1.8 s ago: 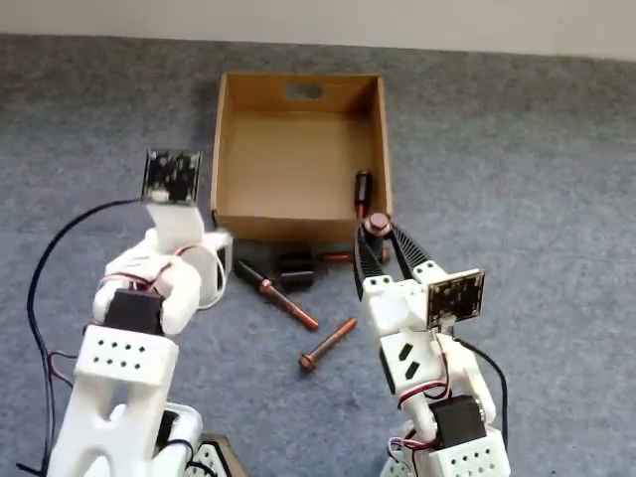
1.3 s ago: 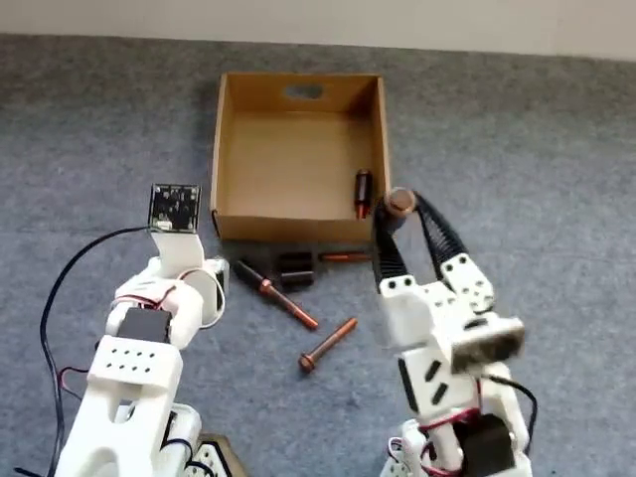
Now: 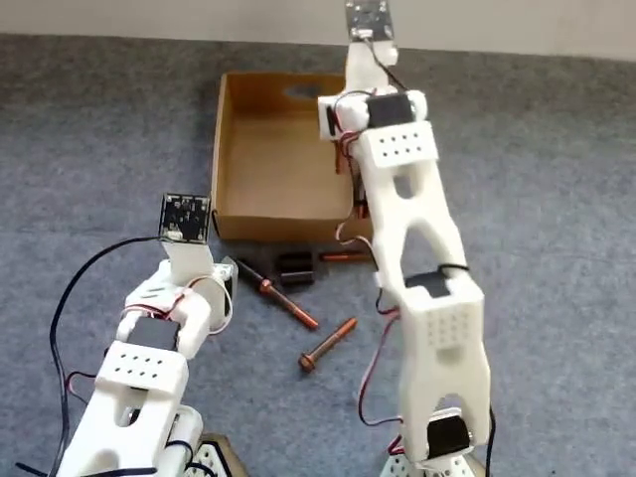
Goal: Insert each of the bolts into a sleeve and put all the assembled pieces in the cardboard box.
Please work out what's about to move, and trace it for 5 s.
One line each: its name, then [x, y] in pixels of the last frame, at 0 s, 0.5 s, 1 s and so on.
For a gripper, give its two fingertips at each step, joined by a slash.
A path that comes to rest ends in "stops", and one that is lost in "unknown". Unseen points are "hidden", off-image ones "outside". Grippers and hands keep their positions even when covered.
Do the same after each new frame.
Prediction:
copper bolt: [338, 145] [339, 179] [342, 190] [344, 195] stops
black sleeve: hidden [339, 167] [342, 182] [344, 187] [345, 189] stops
right gripper: [330, 136]/[352, 133] [330, 169]/[351, 166] [333, 183]/[354, 180] [335, 187]/[355, 184] [336, 189]/[356, 186] [336, 190]/[357, 187] [337, 190]/[360, 187] [337, 185]/[363, 182] [337, 173]/[363, 170] [356, 131]/[385, 129] [361, 184]/[389, 177]

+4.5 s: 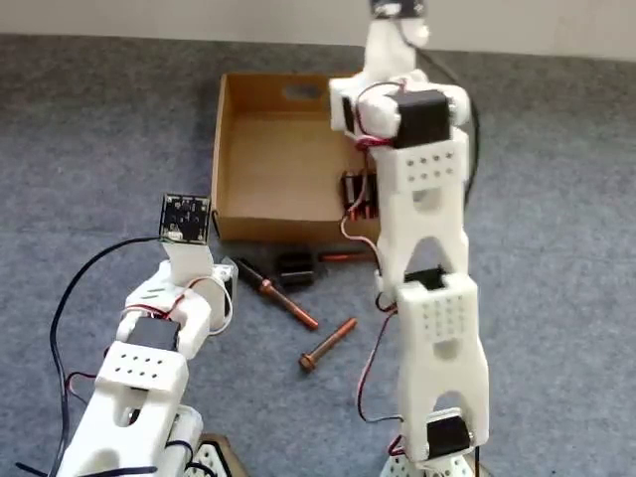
left gripper: [196, 265]/[230, 260] [187, 267]/[221, 260] [148, 272]/[179, 258] [131, 273]/[157, 252] stops
right gripper: [356, 131]/[385, 129] [361, 184]/[389, 177] [318, 265]/[342, 254] [296, 270]/[319, 260] [280, 274]/[304, 266] [280, 274]/[305, 266] [285, 280]/[311, 272] [292, 281]/[317, 272] [295, 280]/[319, 270] [294, 288]/[318, 276] [319, 258]/[344, 247]

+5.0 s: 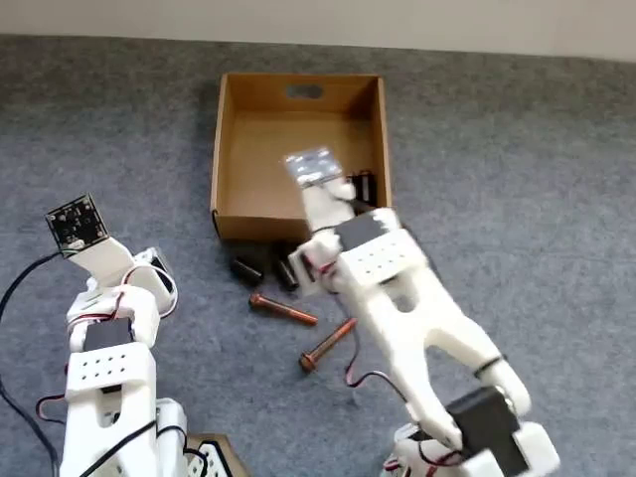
black sleeve: [284, 274] hidden hidden hidden hidden hidden hidden [434, 342] hidden hidden [409, 295]
left gripper: [131, 273]/[157, 252] [131, 273]/[157, 252] [131, 273]/[157, 252] [131, 273]/[157, 252] [131, 273]/[157, 252] [131, 273]/[157, 252] [131, 273]/[157, 252] [131, 273]/[157, 252] [137, 273]/[165, 254] [157, 271]/[187, 260] [189, 270]/[218, 270]
right gripper: [319, 258]/[344, 247] [291, 269]/[315, 255] [278, 278]/[298, 266] [316, 261]/[337, 252] [351, 262]/[372, 256] [383, 289]/[403, 286] [414, 316]/[435, 316] [423, 337]/[445, 338] [426, 321]/[447, 321] [415, 304]/[438, 303] [396, 296]/[422, 295]

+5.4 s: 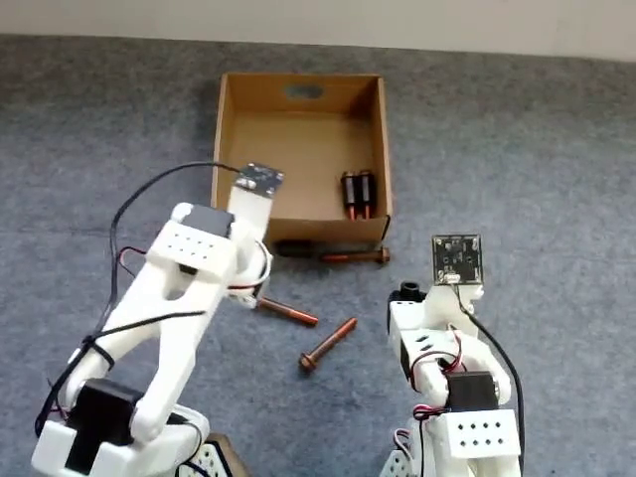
copper bolt: [282, 308] [282, 308] [280, 305] [275, 301] [267, 314] [265, 316] [265, 316] hidden [265, 316] stops
left gripper: [230, 278]/[257, 287] [239, 288]/[266, 298] [244, 293]/[267, 302] [244, 293]/[263, 301] [237, 294]/[257, 309] [233, 303]/[262, 321] [234, 310]/[284, 329] [236, 314]/[294, 329] [236, 317]/[297, 321] stops

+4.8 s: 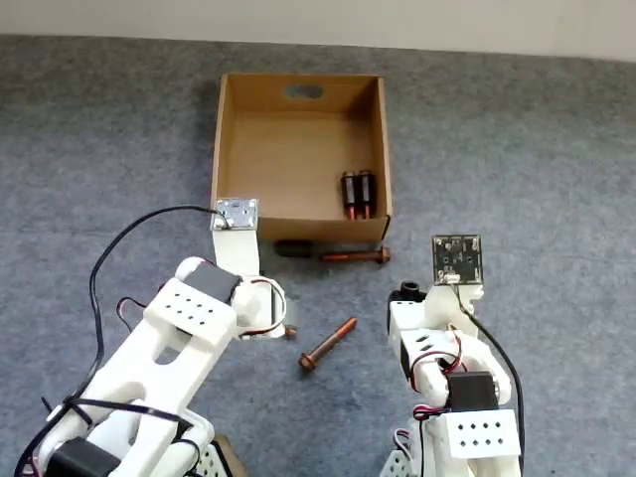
left gripper: [235, 315]/[294, 318] [237, 321]/[295, 320] [241, 325]/[297, 321] [243, 328]/[298, 322] [245, 329]/[295, 323] [250, 328]/[289, 324] [253, 322]/[283, 325] [257, 316]/[277, 326] [260, 316]/[275, 327] [264, 308]/[279, 320] [264, 303]/[281, 316]

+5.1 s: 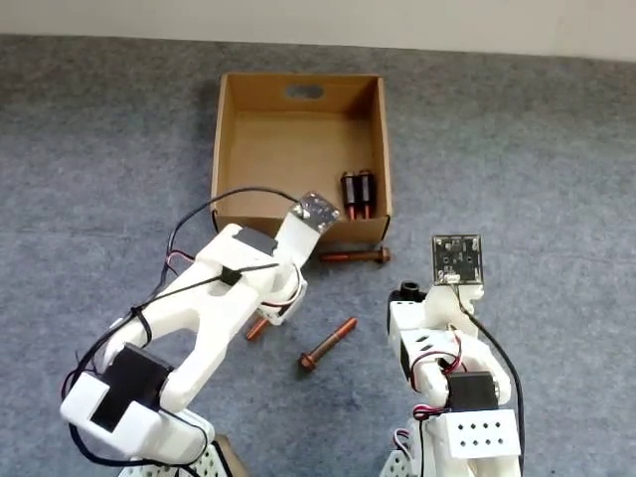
copper bolt: [272, 312] [271, 312] [268, 316] [267, 317] [266, 317] hidden hidden [296, 170] [325, 170] [357, 177] [357, 178]
black sleeve: [409, 293] [409, 293] [409, 293] [409, 293] [409, 294] [409, 291] [394, 247] [358, 219] [347, 219] hidden hidden
left gripper: [263, 302]/[281, 316] [275, 293]/[292, 306] [273, 296]/[289, 308] [272, 297]/[287, 309] [271, 296]/[286, 308] [272, 282]/[288, 293] [277, 209]/[296, 218] [286, 160]/[309, 166] [315, 161]/[339, 168] [347, 168]/[372, 176] [348, 168]/[373, 177]
right gripper: [396, 294]/[422, 293] [396, 294]/[422, 293] [396, 294]/[422, 293] [396, 294]/[422, 293] [396, 295]/[422, 294] [396, 292]/[422, 291] [380, 246]/[408, 245] [343, 218]/[372, 213] [337, 214]/[365, 208] [347, 213]/[375, 208] [347, 213]/[375, 208]

